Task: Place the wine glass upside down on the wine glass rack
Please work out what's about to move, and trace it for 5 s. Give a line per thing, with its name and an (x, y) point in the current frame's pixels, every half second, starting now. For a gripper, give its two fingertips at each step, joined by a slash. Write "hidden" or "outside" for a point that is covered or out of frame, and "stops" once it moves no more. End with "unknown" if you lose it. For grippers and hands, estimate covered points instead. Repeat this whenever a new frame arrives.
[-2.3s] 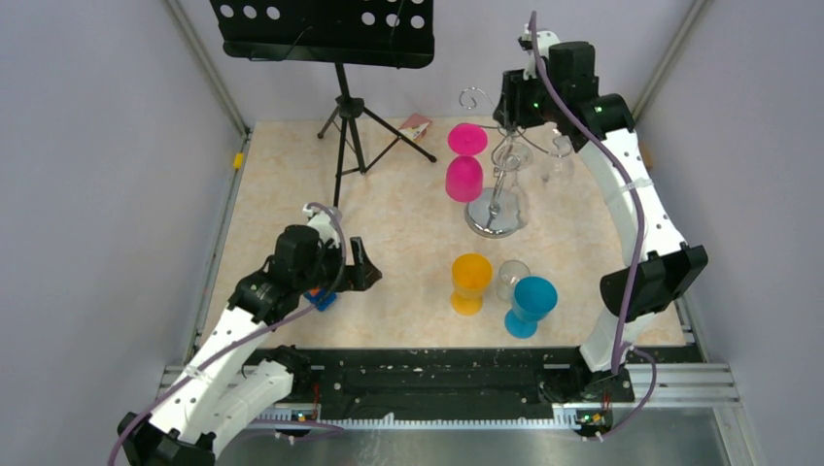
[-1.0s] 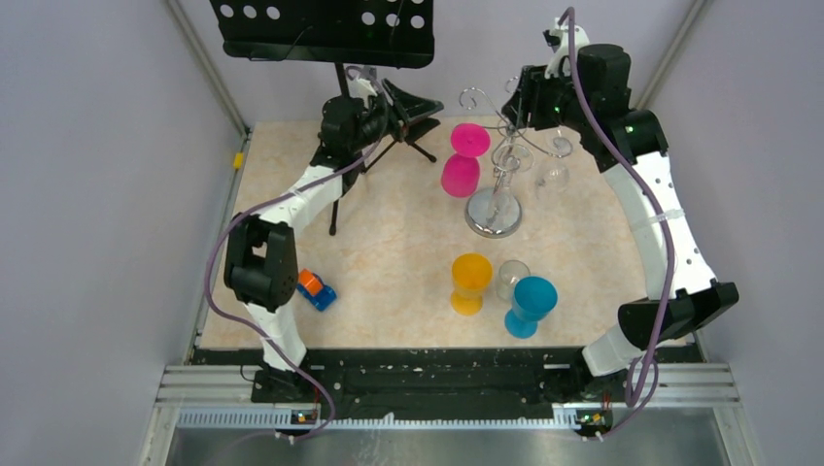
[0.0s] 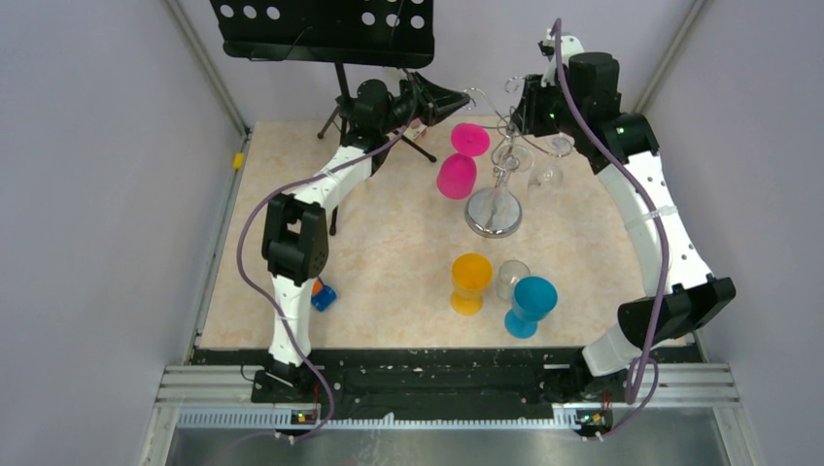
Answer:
pink wine glass: (461, 163) (463, 163) (476, 169) (486, 180) (498, 184) (505, 187) (518, 187) (530, 185) (532, 179) stops
clear wine glass: (550, 167) (550, 167) (560, 157) (561, 143) (558, 136) (556, 133) hidden hidden hidden (530, 112) (530, 112)
clear flute glass: (505, 183) (506, 183) (520, 184) (540, 182) (549, 178) (550, 172) (554, 161) (558, 151) (558, 145) stops
robot's left gripper: (467, 98)/(467, 96) (465, 97)/(465, 97) (463, 105)/(463, 105) (466, 117)/(466, 117) (469, 129)/(469, 129) (469, 137)/(469, 137) (475, 144)/(475, 144) (487, 160)/(487, 160) (483, 168)/(487, 148) (444, 195)/(462, 185) (412, 229)/(442, 241)
robot's right gripper: (513, 116)/(523, 115) (514, 117)/(522, 116) (515, 117)/(522, 116) (519, 118)/(526, 117) (519, 120)/(526, 119) (516, 121)/(523, 120) (516, 120)/(523, 119) (513, 122)/(521, 120) (503, 111)/(533, 107) (525, 109)/(561, 109) (559, 208)/(592, 216)

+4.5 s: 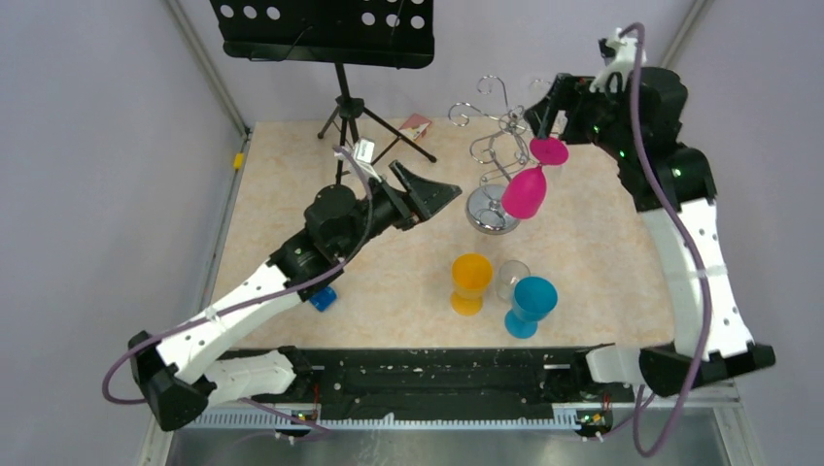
orange wine glass: (471, 282) (471, 282) (471, 282) (467, 278) (450, 261) (438, 246) (445, 236) (447, 234) (453, 237) (460, 240) (467, 243)
robot's left gripper: (440, 197)/(459, 188) (414, 229)/(443, 242) (453, 250)/(476, 265) (467, 280)/(483, 294) (464, 287)/(464, 287) (442, 253)/(442, 253) (448, 241)/(448, 241) (453, 239)/(453, 239) (438, 238)/(460, 246) (413, 271)/(438, 282) (427, 272)/(444, 275)
robot's right gripper: (527, 112)/(564, 112) (559, 208)/(592, 216) (548, 212)/(580, 221) (545, 211)/(577, 221) (540, 211)/(569, 221) (526, 215)/(552, 224) (497, 220)/(512, 227) (477, 229)/(479, 229) (484, 222)/(484, 222) (506, 216)/(506, 216) (508, 212)/(508, 212)

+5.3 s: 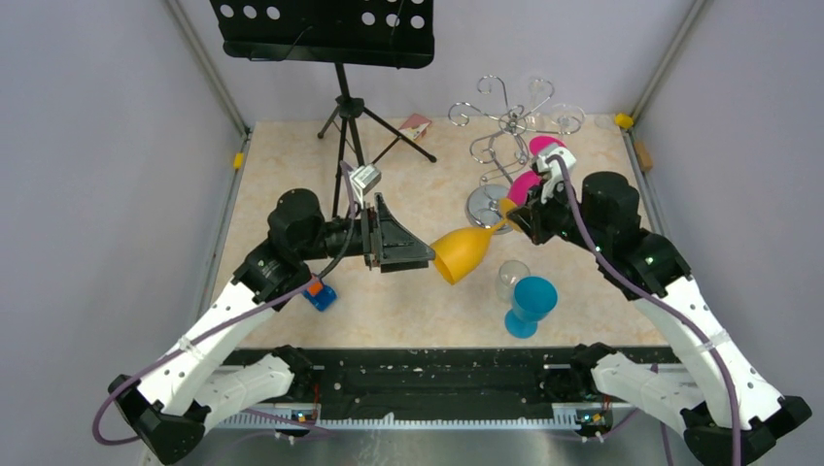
orange wine glass: (470, 246) (446, 274) (426, 289) (426, 287) (425, 285) (425, 283) (426, 282) (425, 284) (420, 288) (404, 288) (390, 288)
robot's left gripper: (429, 261)/(435, 253) (399, 252)/(412, 250) (378, 268)/(403, 263) (384, 278)/(405, 270) (393, 279)/(407, 271) (403, 281)/(413, 272) (423, 278)/(427, 274) (427, 274)/(427, 274) (425, 273)/(425, 273) (414, 272)/(414, 272) (404, 279)/(404, 279)
robot's right gripper: (509, 212)/(509, 212) (476, 234)/(476, 234) (445, 254)/(445, 254) (429, 274)/(429, 274) (418, 285)/(418, 285) (420, 283)/(420, 283) (418, 281)/(418, 281) (421, 281)/(421, 281) (414, 288)/(418, 277) (404, 290)/(419, 271) (383, 297)/(406, 262)

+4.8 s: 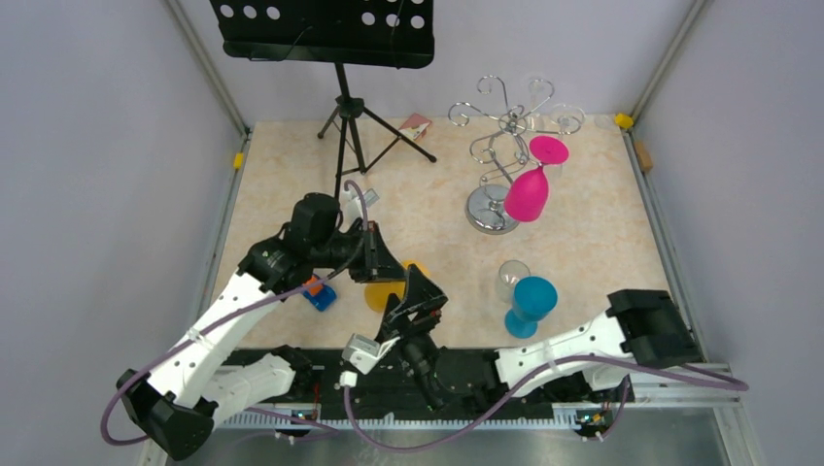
orange wine glass: (394, 287) (385, 290) (389, 294) (397, 295) (405, 292) (412, 285) (421, 278) (431, 271) (439, 260) (442, 242) (447, 226)
robot's left gripper: (409, 275)/(409, 275) (401, 281)/(401, 281) (401, 282)/(401, 282) (411, 283)/(411, 283) (414, 277)/(414, 277) (421, 266)/(421, 266) (439, 257)/(439, 257) (444, 249)/(444, 249) (447, 242)/(447, 242) (448, 222)/(448, 222) (456, 204)/(456, 204)
robot's right gripper: (390, 293)/(410, 266) (386, 293)/(412, 253) (405, 247)/(449, 222) (428, 218)/(474, 216) (448, 232)/(493, 234) (464, 230)/(506, 235) stops

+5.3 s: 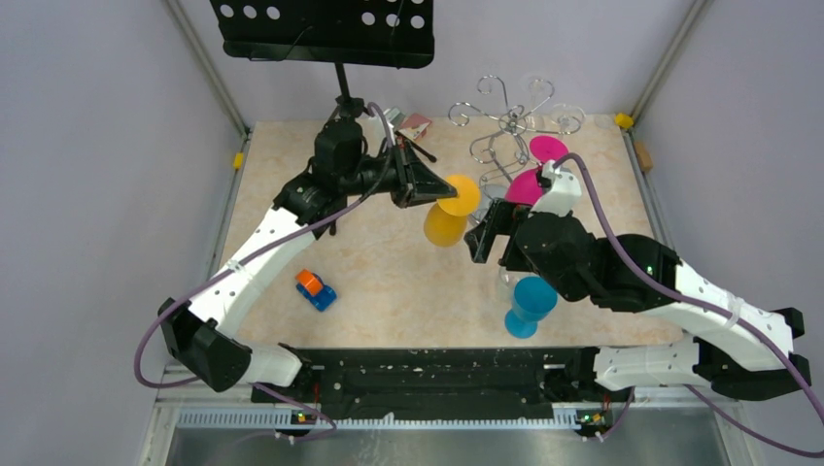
orange wine glass: (451, 212) (456, 205) (457, 193) (477, 185) (498, 175) (502, 167) (499, 165) (489, 155) (477, 160) (474, 164) (475, 168)
robot's left gripper: (456, 191)/(456, 191) (459, 182)/(459, 182) (459, 169)/(459, 169) (478, 158)/(478, 158) (497, 146)/(497, 146) (502, 140)/(502, 140) (502, 138)/(502, 138) (487, 127)/(487, 127) (475, 133)/(475, 133) (469, 138)/(469, 138) (475, 143)/(475, 143)
robot's right gripper: (469, 233)/(511, 238) (471, 232)/(513, 237) (477, 233)/(520, 239) (515, 232)/(555, 244) (520, 233)/(560, 245) (519, 232)/(559, 243) (523, 232)/(562, 244) (518, 231)/(558, 242) (512, 230)/(553, 240) stops

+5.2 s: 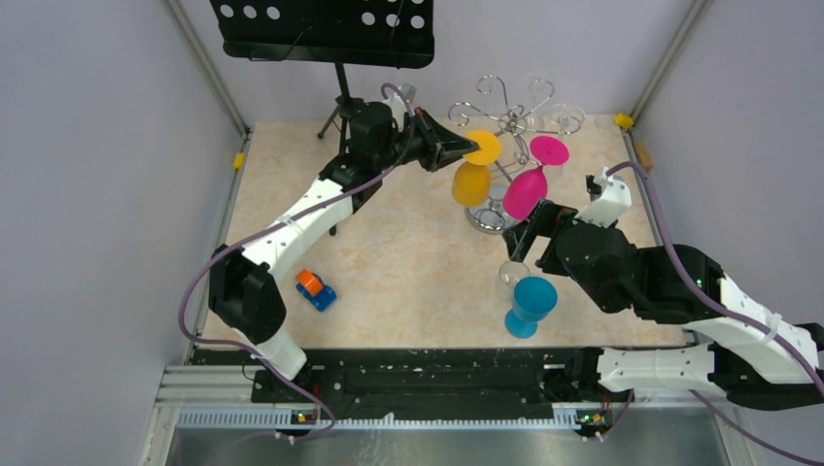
robot's left gripper: (477, 145)/(477, 145) (480, 149)/(481, 148) (472, 156)/(483, 139) (443, 173)/(461, 156) (364, 211)/(398, 206) (336, 250)/(372, 248) (331, 266)/(367, 263) stops
robot's right gripper: (508, 230)/(549, 239) (507, 230)/(549, 239) (507, 230)/(548, 240) (504, 232)/(546, 241) (488, 238)/(532, 244) (470, 250)/(515, 250) (478, 258)/(521, 259) (487, 282)/(521, 279) (493, 287)/(517, 284) (505, 295)/(505, 295) (493, 287)/(493, 287)

